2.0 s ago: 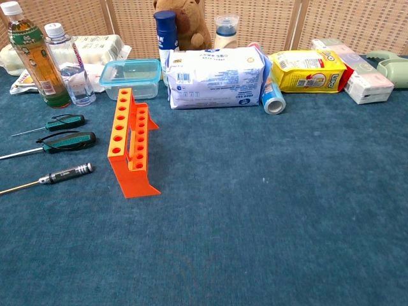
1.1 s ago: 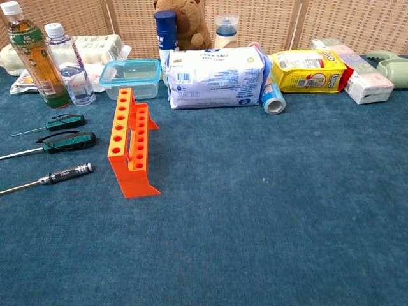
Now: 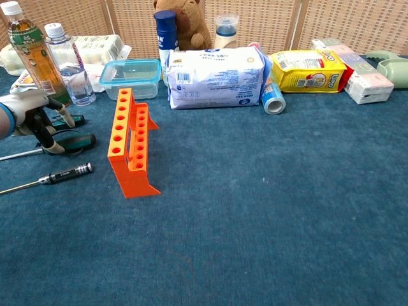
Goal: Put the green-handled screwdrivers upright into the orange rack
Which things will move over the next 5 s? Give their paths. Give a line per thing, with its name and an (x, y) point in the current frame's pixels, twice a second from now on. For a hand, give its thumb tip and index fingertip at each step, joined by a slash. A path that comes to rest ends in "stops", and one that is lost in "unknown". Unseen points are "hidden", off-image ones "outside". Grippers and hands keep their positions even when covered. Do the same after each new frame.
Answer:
large green-handled screwdriver: (56, 147) (56, 147) (60, 145) (63, 97) (51, 37) (42, 10) (55, 36) (63, 46) (59, 45) (65, 51) (68, 55)
five-fingered robot hand: (62, 151)/(73, 126) (75, 154)/(84, 133) (76, 152)/(87, 133) (67, 100)/(72, 74) (57, 62)/(59, 29) outside (31, 6)/(45, 0) (31, 7)/(47, 0) (31, 12)/(44, 0) (41, 24)/(50, 0) (36, 22)/(49, 0)

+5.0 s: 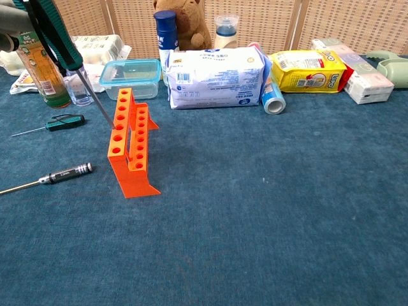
large green-handled screwdriver: (68, 55) (64, 68) (65, 71) (66, 69) (69, 69) (71, 68) (72, 71) (76, 79) (95, 110) (101, 127) (100, 136)
five-fingered robot hand: (36, 22)/(49, 0) (36, 43)/(57, 14) (38, 48)/(61, 19) (39, 46)/(62, 17) (45, 45)/(67, 17) (46, 44)/(68, 15) (49, 47)/(70, 18) (53, 57)/(75, 30) (78, 100)/(100, 70) (86, 120)/(106, 92) (85, 129)/(106, 101)

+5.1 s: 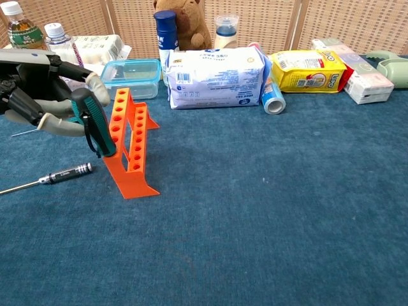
large green-handled screwdriver: (100, 137) (108, 136) stops
black and silver screwdriver: (54, 178) (54, 178) (54, 178) (54, 178) (54, 178) (54, 178) (54, 178) (54, 177) (60, 170) (67, 158) (64, 142)
five-fingered robot hand: (85, 131)/(106, 103) (72, 123)/(105, 80) (47, 119)/(73, 79) (20, 139)/(31, 113) (39, 165)/(51, 140) (54, 174)/(64, 149) (66, 179)/(75, 154) (77, 178)/(86, 159) (80, 172)/(91, 161) (81, 165)/(93, 156) (74, 143)/(87, 134)

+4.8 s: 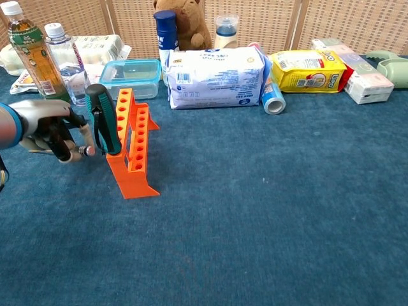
black and silver screwdriver: (65, 152) (63, 122) (57, 92) (66, 51) (67, 55) (70, 59) (75, 65) (79, 69) (83, 74) (89, 86) (103, 107)
five-fingered robot hand: (79, 156)/(92, 147) (63, 118)/(77, 107) (46, 81)/(63, 68) (42, 31)/(60, 13) (41, 33)/(59, 12) (41, 37)/(62, 16) (47, 43)/(67, 24) (53, 47)/(72, 29) (58, 53)/(76, 36) (67, 65)/(83, 49) (85, 88)/(100, 75)

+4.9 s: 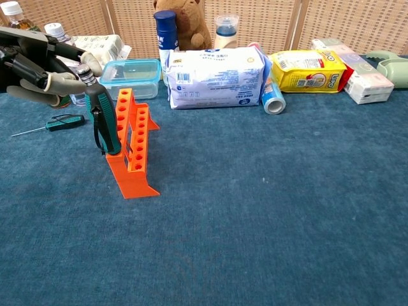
black and silver screwdriver: (103, 106) (105, 111) (104, 113) (105, 113) (102, 117) (105, 115) (113, 113) (118, 113) (118, 113) (118, 113) (116, 116)
five-fingered robot hand: (85, 87)/(100, 74) (87, 92)/(102, 79) (84, 94)/(101, 82) (86, 95)/(103, 82) (88, 101)/(104, 79) (94, 90)/(111, 67) (102, 84)/(119, 61) (99, 70)/(115, 45) (105, 60)/(126, 31) (120, 69)/(143, 41) (114, 78)/(136, 51)

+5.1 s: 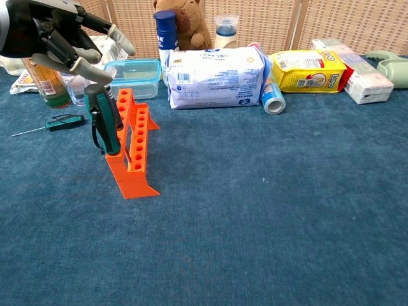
small green-handled screwdriver: (56, 125) (56, 125) (56, 125) (56, 125) (56, 125) (56, 125) (56, 125) (55, 126) (56, 125) (67, 102) (72, 66)
five-fingered robot hand: (111, 80)/(133, 53) (98, 57)/(119, 28) (63, 81)/(78, 57) (52, 106)/(60, 87) (57, 118)/(64, 101) (65, 123)/(72, 107) (67, 126)/(75, 111) (65, 127)/(73, 116) (66, 128)/(74, 117) (72, 103)/(80, 91) (75, 64)/(82, 49)

